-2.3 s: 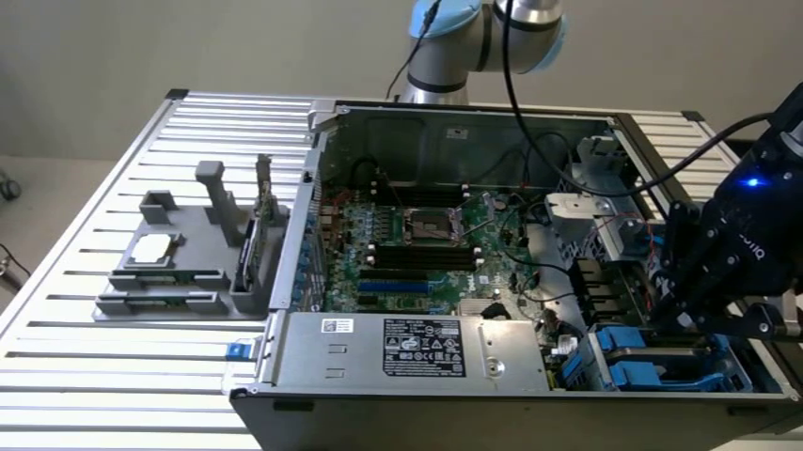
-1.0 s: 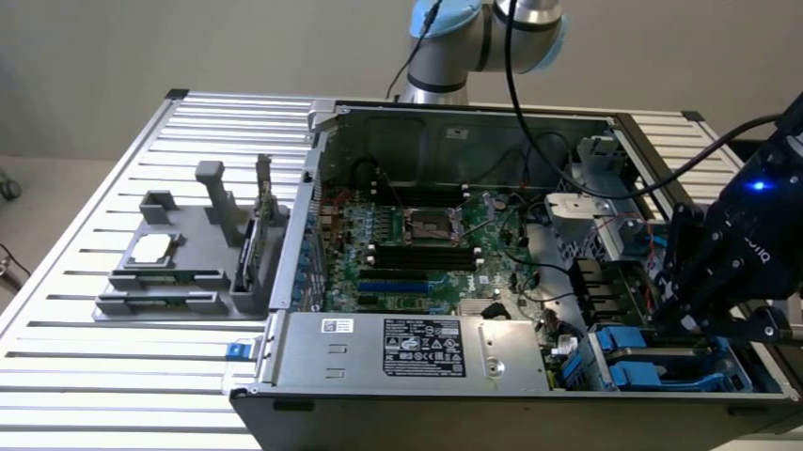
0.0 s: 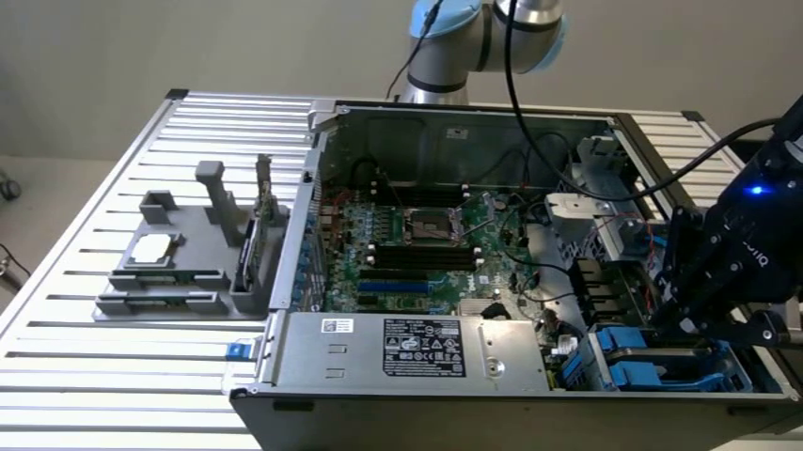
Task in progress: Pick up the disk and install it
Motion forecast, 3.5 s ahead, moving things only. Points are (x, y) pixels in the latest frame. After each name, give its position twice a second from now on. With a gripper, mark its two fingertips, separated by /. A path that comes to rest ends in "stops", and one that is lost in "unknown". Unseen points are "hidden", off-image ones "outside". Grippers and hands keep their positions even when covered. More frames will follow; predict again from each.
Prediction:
gripper: (660, 337)/(657, 330) (660, 337)/(656, 331) (661, 339)/(657, 333) (663, 344)/(655, 330) (672, 345)/(658, 318) (673, 340)/(658, 313) (653, 341)/(640, 313) (636, 332)/(626, 310)

